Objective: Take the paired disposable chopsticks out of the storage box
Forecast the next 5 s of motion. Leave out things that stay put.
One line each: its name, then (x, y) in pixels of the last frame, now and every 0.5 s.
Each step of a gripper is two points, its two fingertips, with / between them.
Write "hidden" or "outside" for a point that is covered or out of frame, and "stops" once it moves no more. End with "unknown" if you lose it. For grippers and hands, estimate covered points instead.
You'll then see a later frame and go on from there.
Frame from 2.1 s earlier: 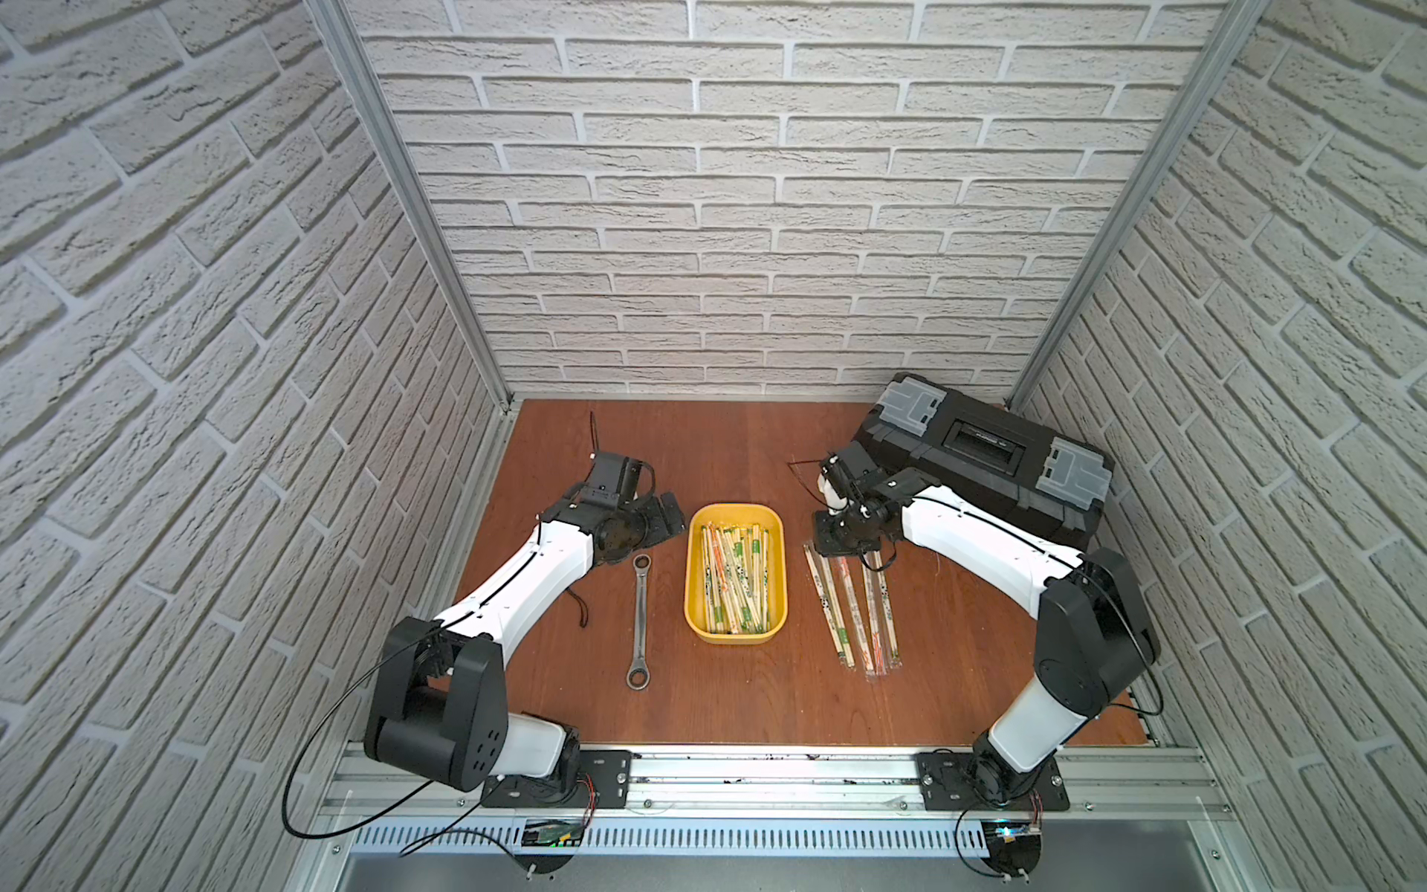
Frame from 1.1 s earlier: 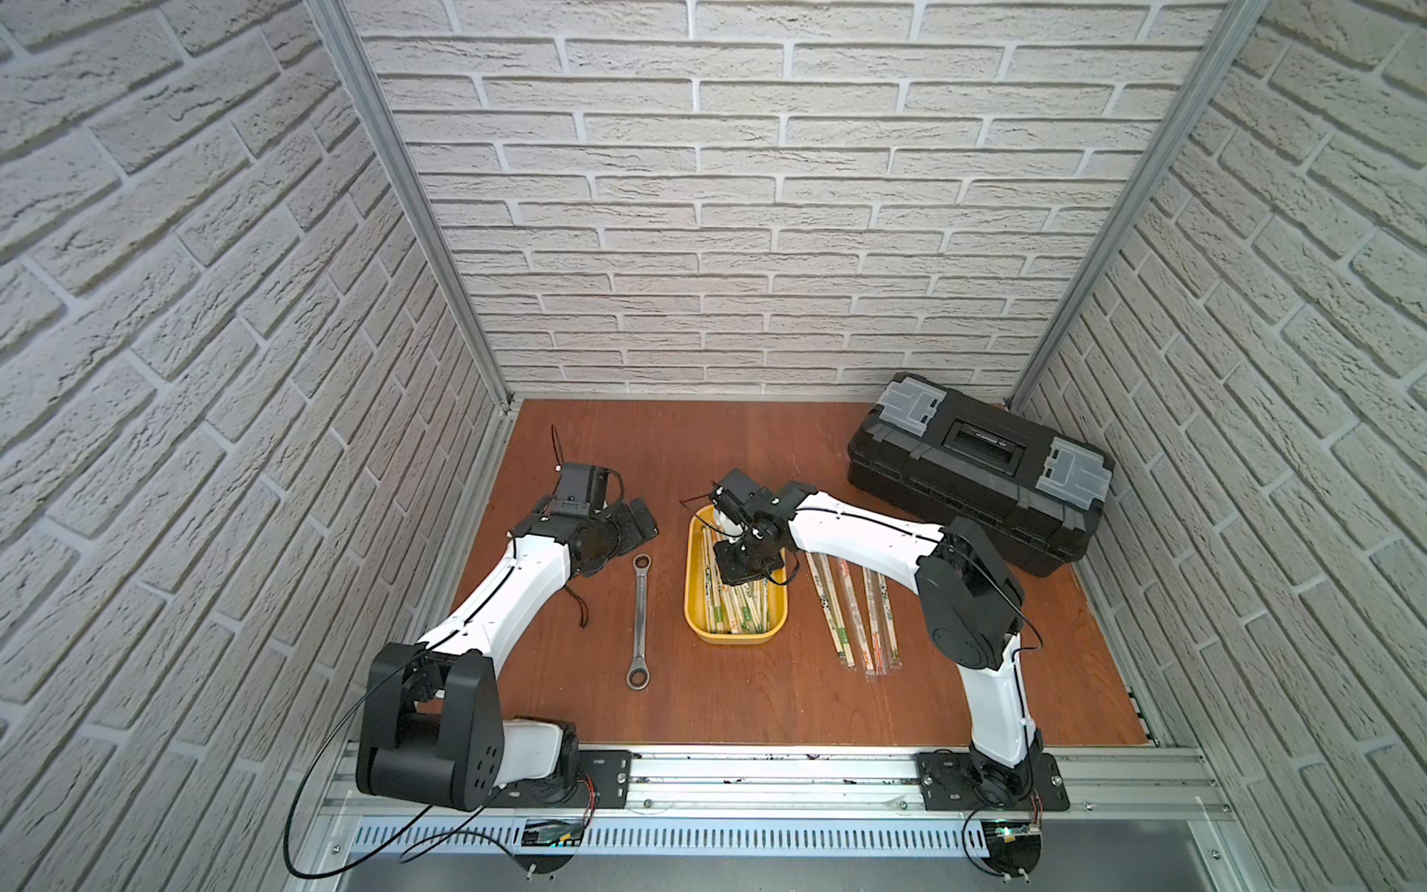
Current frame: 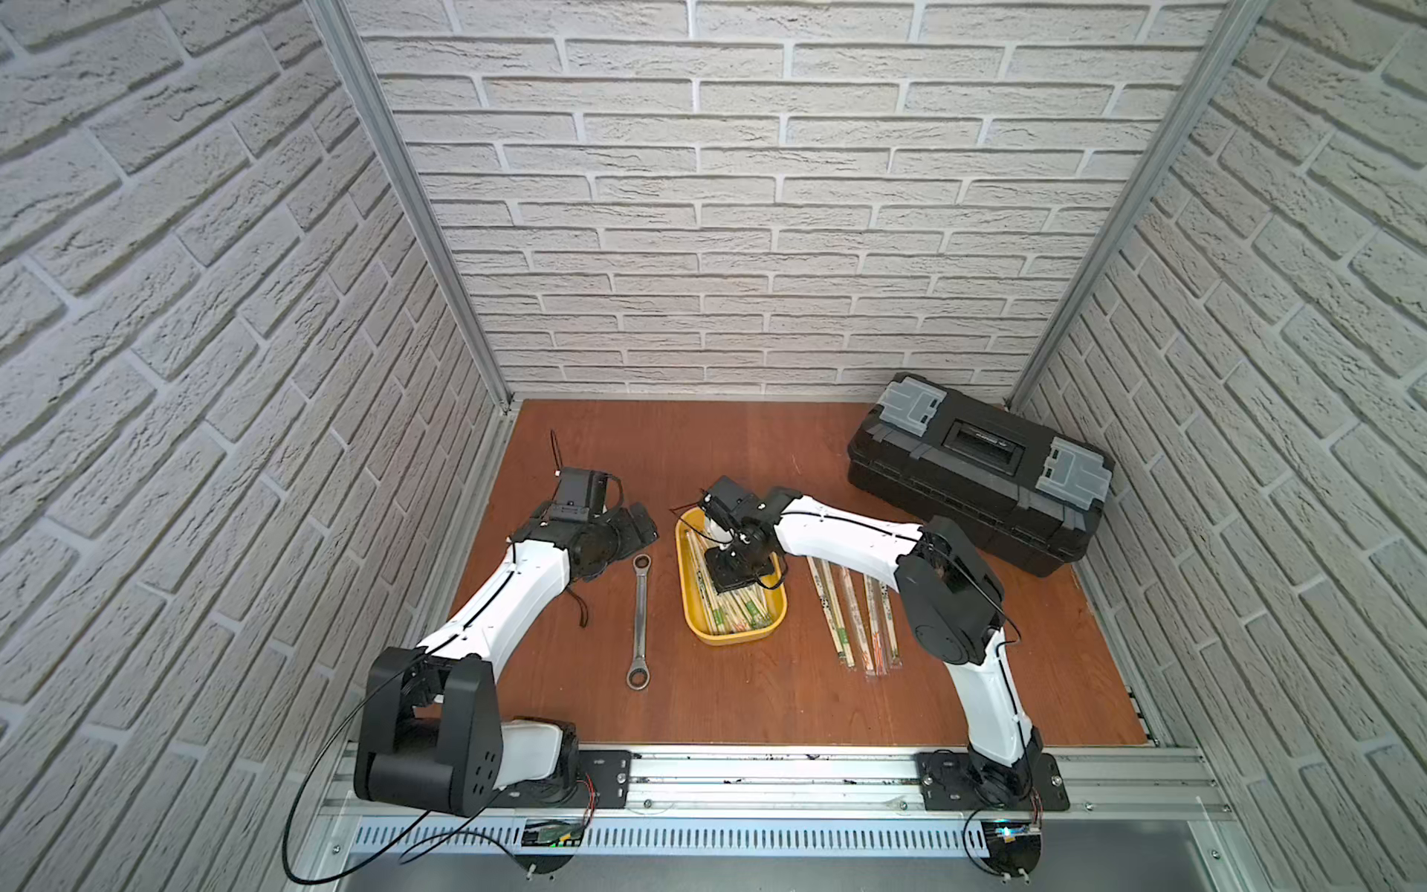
red-tipped wrapped chopstick pair: (725, 575) (739, 545) (811, 570) (842, 590) stops
pale wrapped chopstick pair: (740, 575) (740, 575) (740, 575) (740, 575) (740, 575) (740, 575) (740, 575) (745, 570) (786, 549) (863, 566) (892, 585)
robot's right gripper: (720, 587)/(721, 586) (741, 545)/(743, 545) (816, 564)/(817, 564) (842, 591)/(843, 591) (834, 595)/(847, 595) (805, 556)/(818, 555) (736, 555)/(748, 552) (731, 574)/(742, 571) (734, 575)/(741, 573) (737, 567)/(740, 566) (774, 542)/(776, 542)

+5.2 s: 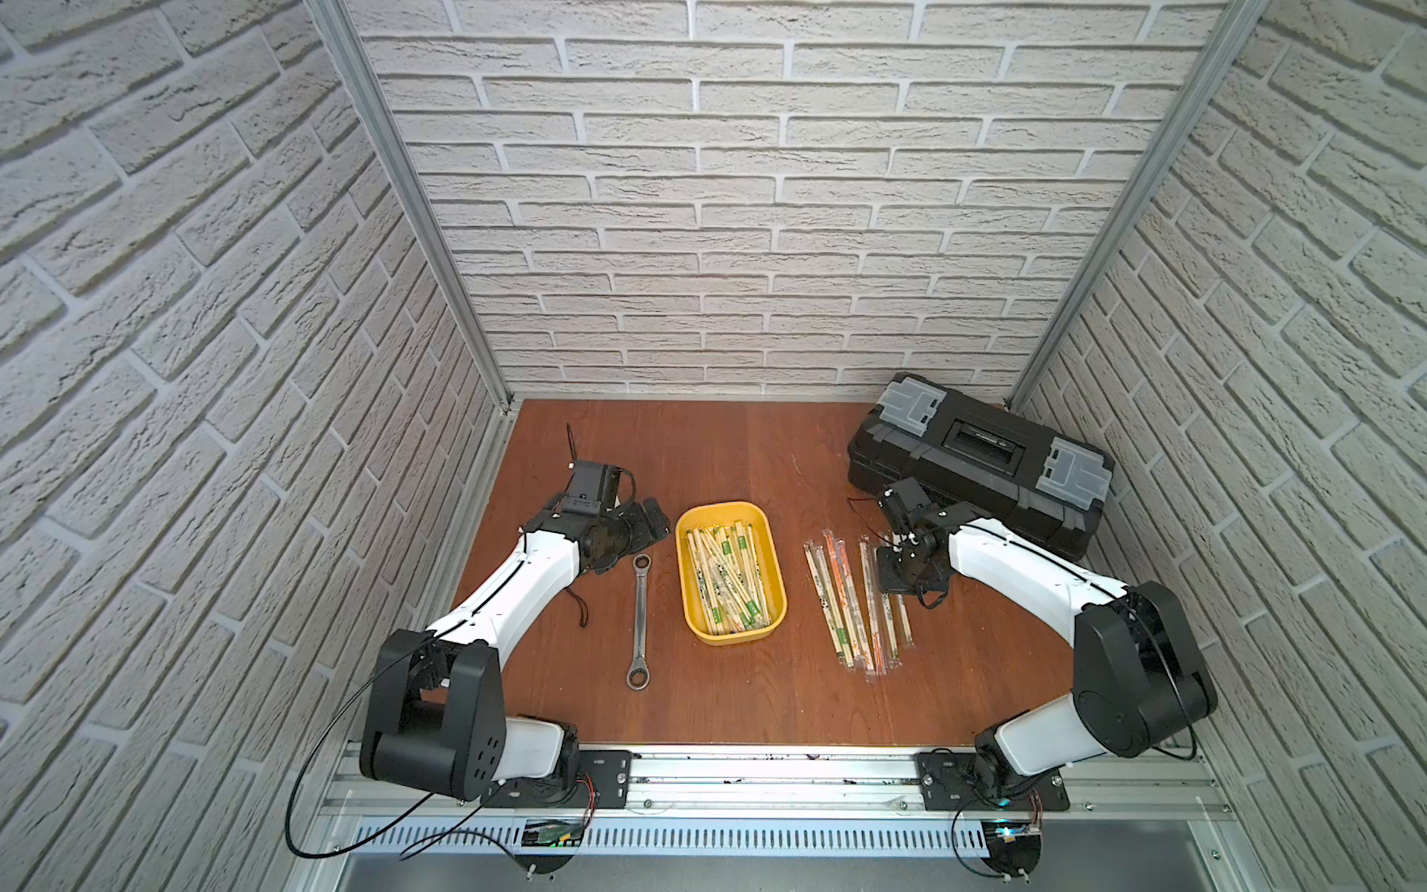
pale wrapped chopstick pair: (747, 575) (747, 575) (747, 575) (747, 575) (747, 575) (747, 575) (747, 575) (749, 574) (749, 568) (753, 559) (800, 563)
robot's right gripper: (813, 546)/(814, 546) (894, 586)/(895, 586) (895, 590)/(905, 590) (873, 562)/(884, 562) (793, 547)/(804, 546) (748, 558)/(757, 555) (750, 563)/(760, 560) (751, 566)/(756, 565) (751, 562)/(751, 562) (749, 548)/(749, 548) (797, 536)/(797, 536)

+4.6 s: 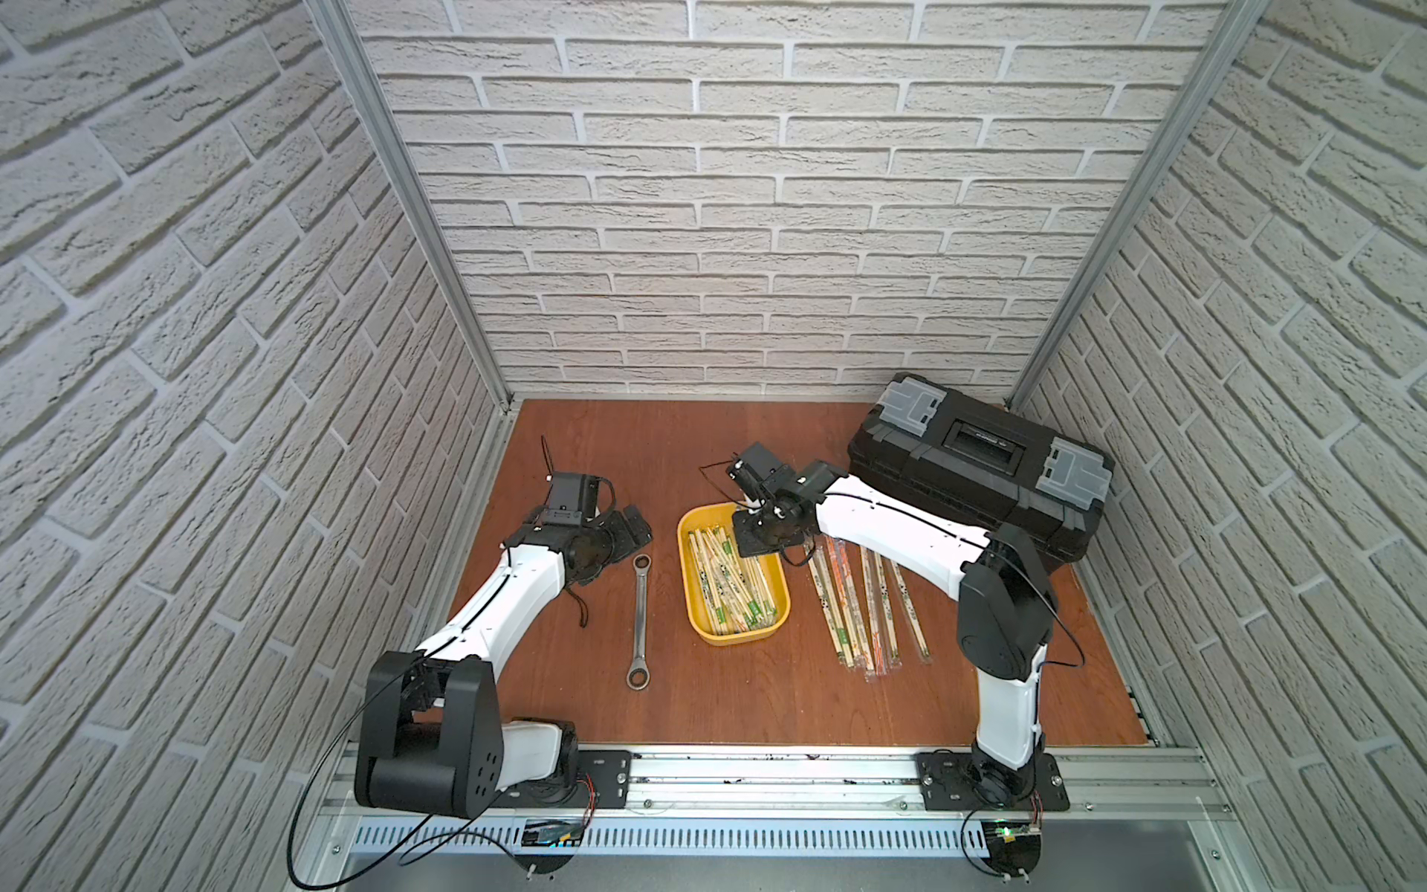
pale wrapped chopstick pair: (754, 557) (807, 564) (814, 589) (818, 591) (816, 595) (818, 593) stops
robot's left gripper: (606, 560)/(649, 530) (610, 555)/(653, 526) (612, 556)/(655, 527) (612, 556)/(655, 528) (611, 557)/(655, 528) (630, 545)/(675, 520) (705, 510)/(747, 488) (771, 508)/(809, 486) (797, 515)/(819, 501) (810, 514)/(811, 513) (808, 518)/(810, 517)
robot's right gripper: (751, 544)/(751, 544) (802, 545)/(802, 545) (801, 571)/(808, 571) (797, 573)/(813, 571) (791, 586)/(817, 586) (783, 576)/(810, 579) (787, 556)/(814, 561) (786, 552)/(813, 556) (787, 549)/(814, 554) (790, 546)/(817, 552) (808, 529)/(835, 536)

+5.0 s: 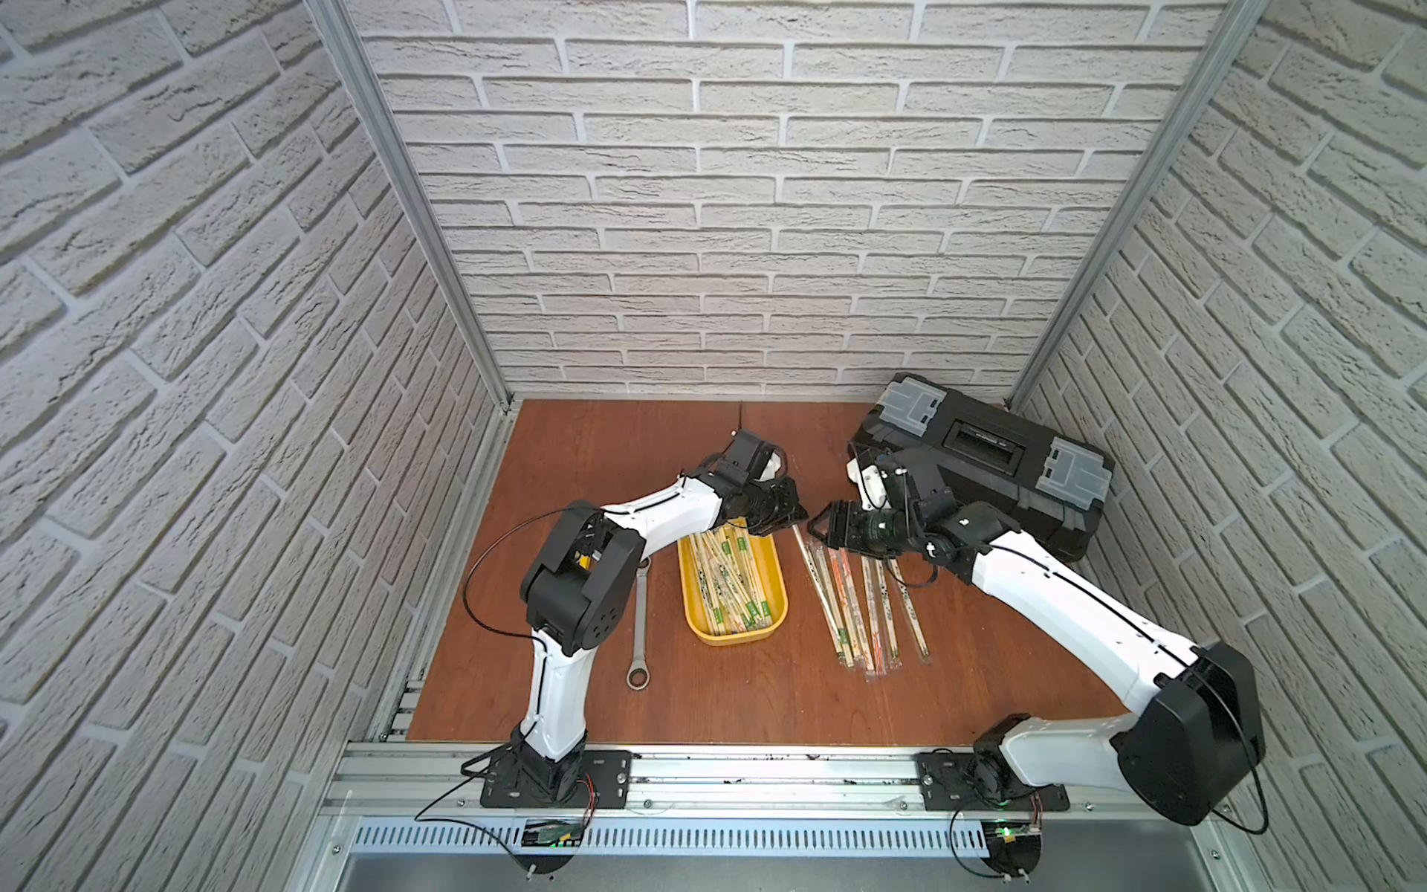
pale wrapped chopstick pair: (818, 582) (805, 601) (794, 589) (788, 579) (790, 585) (791, 593) (793, 602) stops
robot's left gripper: (808, 518)/(810, 517) (795, 537)/(815, 531) (785, 524)/(824, 514) (777, 504)/(827, 505) (770, 530)/(820, 531) (785, 520)/(833, 515) (734, 507)/(784, 500) (659, 520)/(710, 508) (621, 532)/(671, 514) (593, 539)/(641, 515) (598, 540)/(645, 515)
robot's right gripper: (808, 529)/(835, 536) (816, 526)/(843, 533) (819, 528)/(845, 536) (819, 529)/(845, 536) (821, 572)/(843, 578) (801, 566)/(819, 571) (799, 552)/(817, 555) (758, 567)/(777, 567) (744, 543)/(764, 541) (697, 560)/(711, 558) (688, 554)/(698, 553)

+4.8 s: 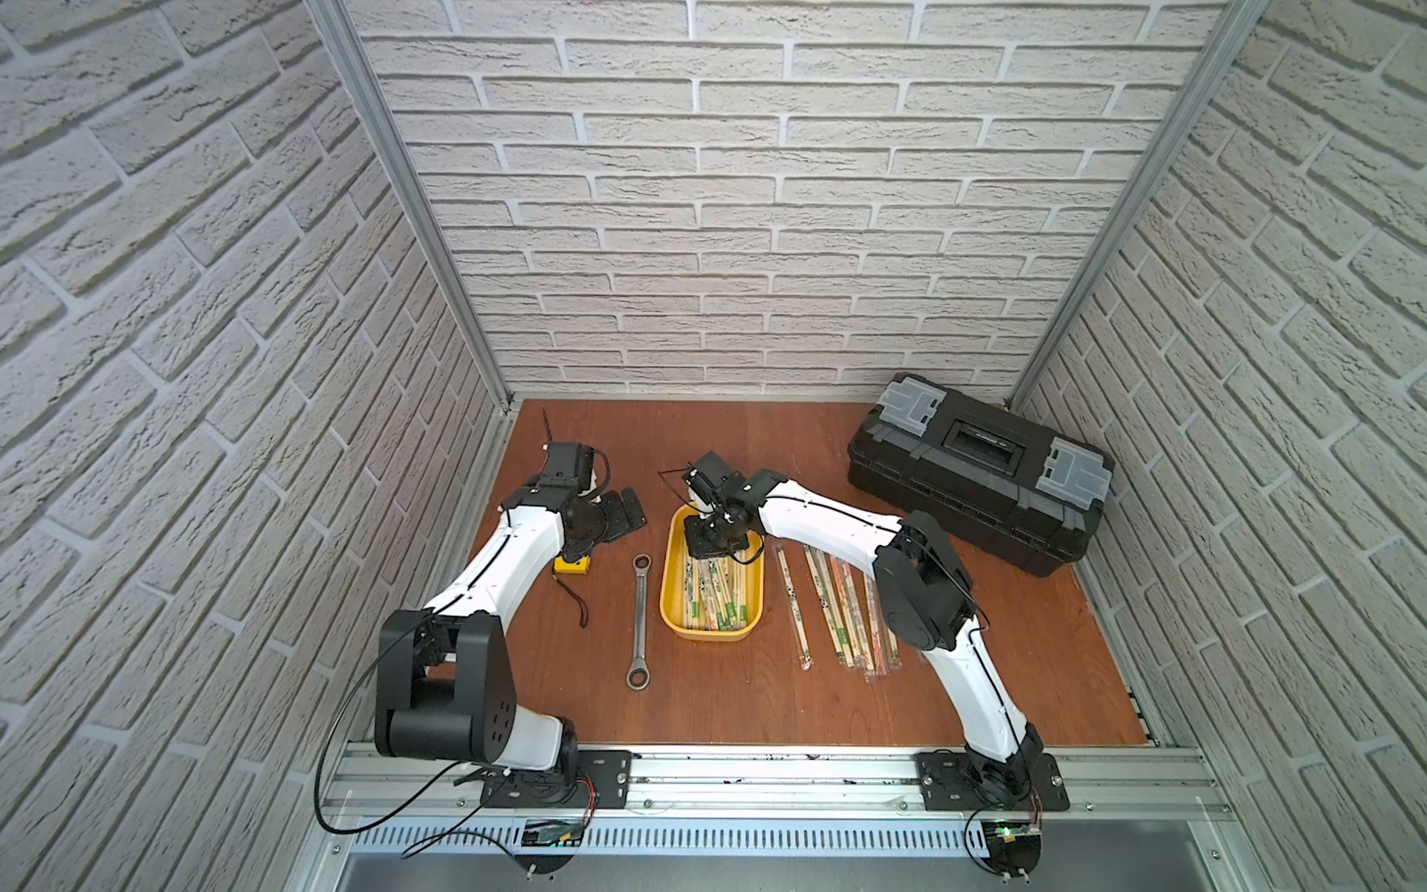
green-printed wrapped chopstick pair: (709, 575) (707, 572) (705, 569) (744, 565) (791, 562) (812, 594) stops
pale wrapped chopstick pair: (720, 575) (720, 575) (720, 575) (720, 575) (720, 575) (720, 575) (720, 575) (720, 575) (720, 575) (719, 561) (750, 545)
robot's right gripper: (690, 553)/(700, 552) (689, 556)/(695, 555) (694, 556)/(694, 555) (700, 527)/(701, 527) (784, 537)/(784, 537) (792, 567)/(808, 566) (751, 534)/(767, 532) (718, 564)/(731, 561) (717, 567)/(726, 565) (720, 563)/(722, 563) (734, 529)/(735, 528)

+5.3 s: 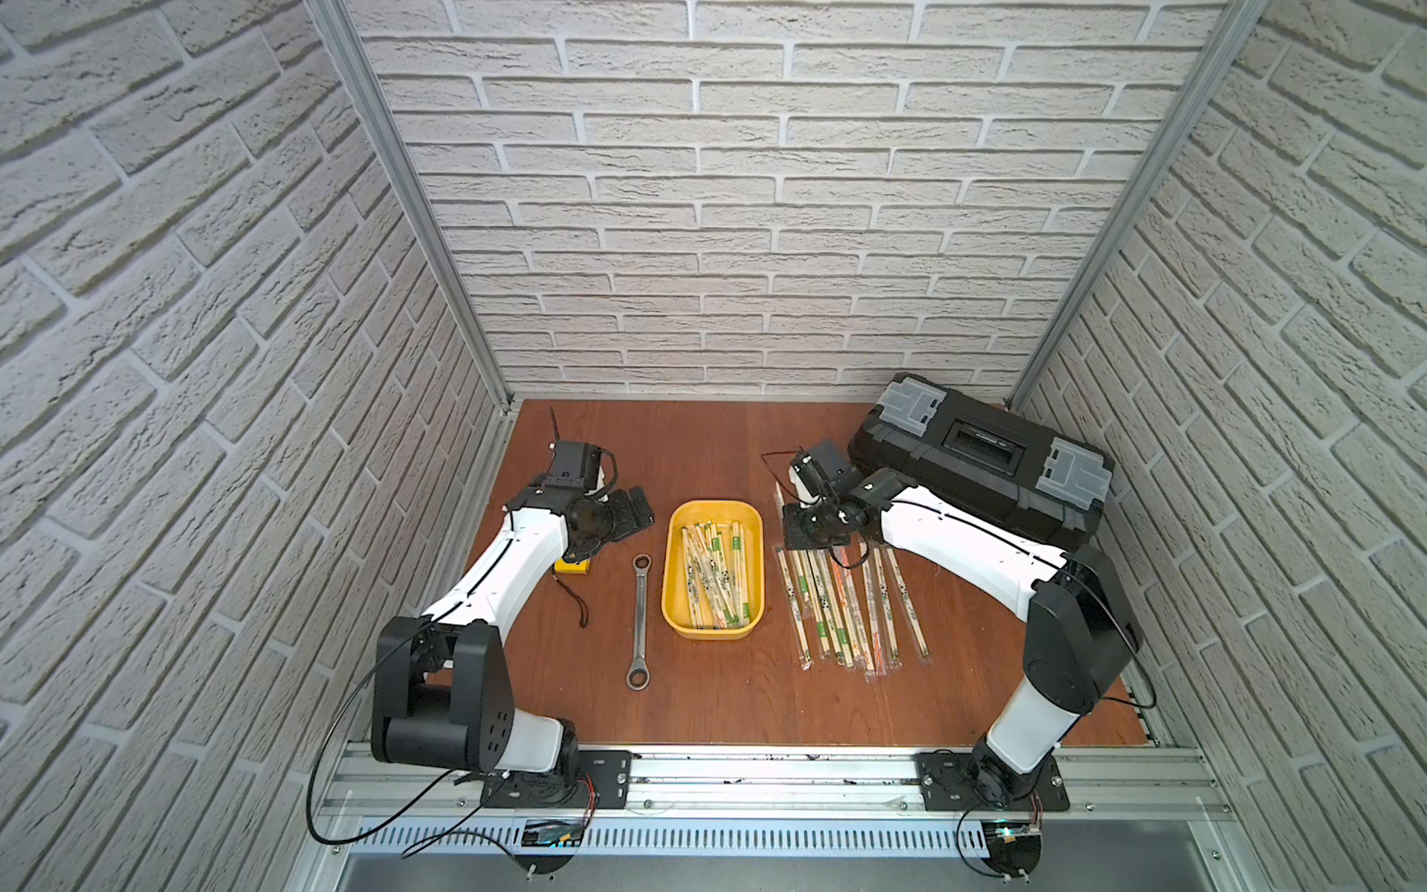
pale wrapped chopstick pair: (787, 544) (800, 584) stops
red-tipped wrapped chopstick pair: (711, 575) (711, 575) (711, 575) (711, 575) (711, 575) (711, 575) (711, 568) (733, 553) (800, 549) (902, 575) (925, 593)
robot's right gripper: (787, 538)/(788, 537) (794, 570)/(798, 569) (789, 569)/(802, 568) (745, 534)/(758, 533) (709, 570)/(720, 568) (706, 585)/(715, 582) (709, 582)/(711, 582) (722, 555)/(725, 555) (811, 553)/(814, 553) (904, 579)/(905, 579) (928, 589)/(931, 589)

